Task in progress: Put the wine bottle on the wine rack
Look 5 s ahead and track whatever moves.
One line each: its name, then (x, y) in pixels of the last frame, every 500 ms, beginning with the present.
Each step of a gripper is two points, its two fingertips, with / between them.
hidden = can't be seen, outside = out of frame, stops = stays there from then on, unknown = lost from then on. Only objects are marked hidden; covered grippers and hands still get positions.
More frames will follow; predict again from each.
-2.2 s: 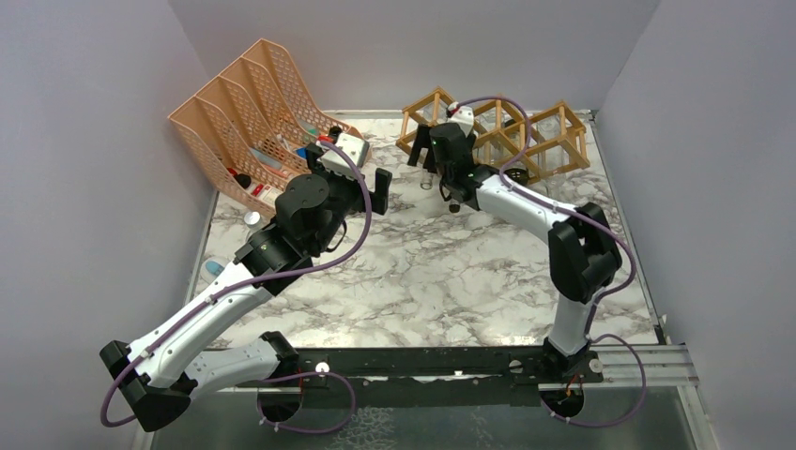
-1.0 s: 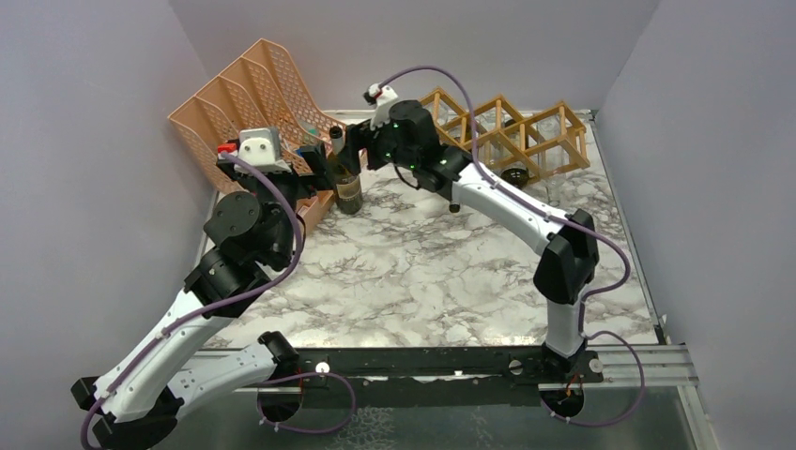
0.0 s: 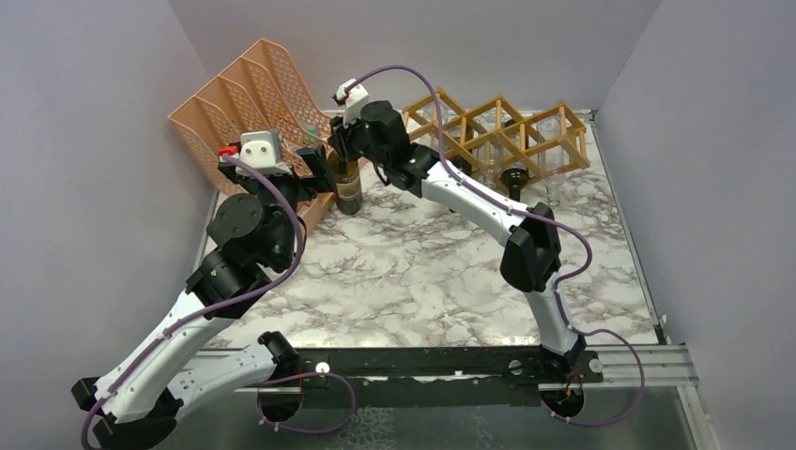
dark green wine bottle: (346, 178) (376, 201) (400, 211) (424, 226) (429, 230) (430, 230) (435, 222) (440, 210) stops
robot's left gripper: (271, 149)/(321, 145) (318, 176)/(362, 179) (352, 218)/(387, 228) (390, 218)/(419, 241) (418, 232)/(436, 264) (425, 224)/(442, 258) (433, 218)/(446, 251) (437, 190)/(449, 226) (456, 171)/(459, 204) (453, 182)/(444, 204) (457, 188)/(446, 207)
robot's right gripper: (328, 142)/(336, 137) (361, 165)/(369, 160) (396, 171)/(405, 166) (419, 183)/(428, 178) (425, 192)/(433, 186) (431, 197)/(438, 189) (446, 200)/(454, 191) (486, 213)/(508, 186) (519, 216)/(542, 192) (474, 245)/(499, 230) (461, 261)/(478, 251)

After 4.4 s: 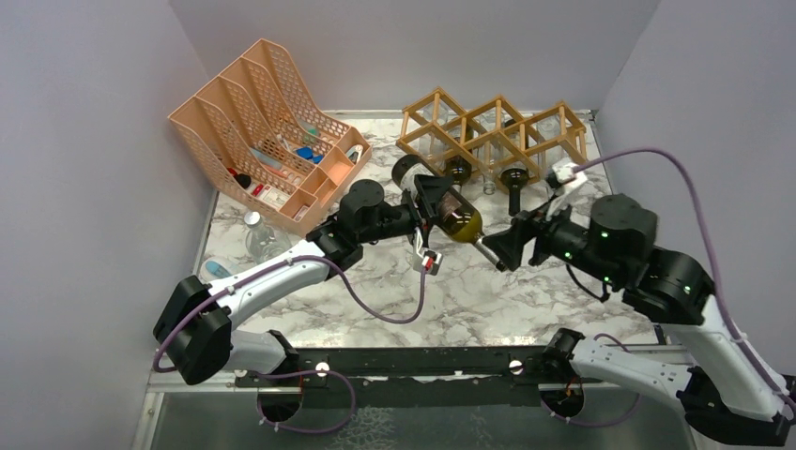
dark green wine bottle: (445, 205) (441, 206) (438, 206) (447, 196) (488, 139) (496, 88) (481, 102) (467, 116) stops
robot's left gripper: (454, 181)/(446, 204) (456, 187)/(446, 207) (455, 191)/(442, 210) (457, 182)/(445, 206) (456, 148)/(457, 186) (414, 126)/(448, 160) (364, 139)/(408, 154) (353, 146)/(397, 163) (350, 149)/(394, 166) (347, 149)/(392, 166) (340, 140)/(386, 155)
robot's right gripper: (484, 237)/(509, 220) (464, 259)/(484, 247) (460, 262)/(469, 256) (469, 253)/(479, 248) (487, 199)/(499, 197) (483, 151)/(495, 151) (452, 152)/(462, 154) (449, 158)/(458, 162) (449, 159)/(459, 164) (442, 151)/(467, 163) (459, 143)/(485, 149)

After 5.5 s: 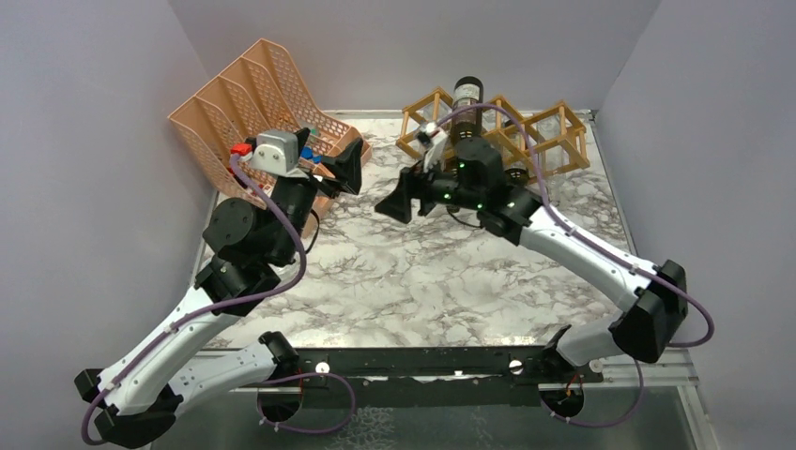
clear glass bottle: hidden hidden (267, 246) (272, 247) (299, 251) (342, 261) (369, 266) (375, 271) (372, 268) stops
robot's left gripper: (310, 128)/(360, 138) (289, 127)/(340, 138) (257, 130)/(309, 135) (261, 132)/(313, 136) (285, 129)/(337, 133) (318, 162)/(362, 167) (323, 221)/(359, 223) (334, 236)/(365, 238) (348, 239)/(368, 241) stops
robot's right gripper: (376, 208)/(393, 193) (293, 257)/(308, 232) (247, 239)/(264, 216) (249, 228)/(256, 217) (315, 248)/(322, 237) (373, 265)/(380, 254) (408, 291)/(415, 282) (414, 302)/(421, 293) (404, 301)/(418, 287) (396, 302)/(408, 290) (398, 298)/(405, 290)

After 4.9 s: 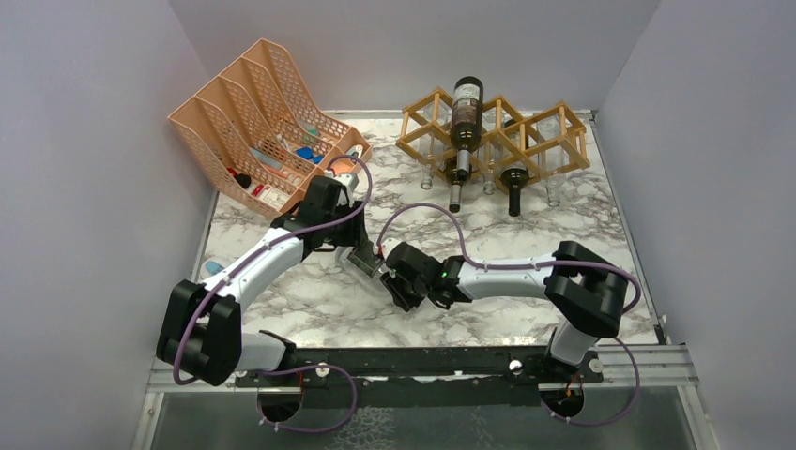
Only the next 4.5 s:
clear glass bottle: (366, 267) (378, 256) (384, 229) (425, 127) (534, 94) (536, 111) (531, 116) stops
robot's left gripper: (350, 236)/(367, 238) (344, 216)/(367, 217) (320, 185)/(351, 186) (301, 178)/(336, 177) (330, 196)/(365, 200) (336, 212)/(370, 218) (333, 211)/(368, 217) (333, 210)/(368, 217) (328, 204)/(364, 210) (304, 170)/(345, 177)
robot's right gripper: (397, 299)/(405, 291) (411, 295)/(418, 287) (412, 273)/(420, 265) (437, 179)/(449, 174) (527, 130)/(539, 133) (515, 153)/(525, 157) (516, 153)/(526, 157) (518, 137)/(542, 147) (533, 162)/(560, 170) (561, 208)/(589, 219)

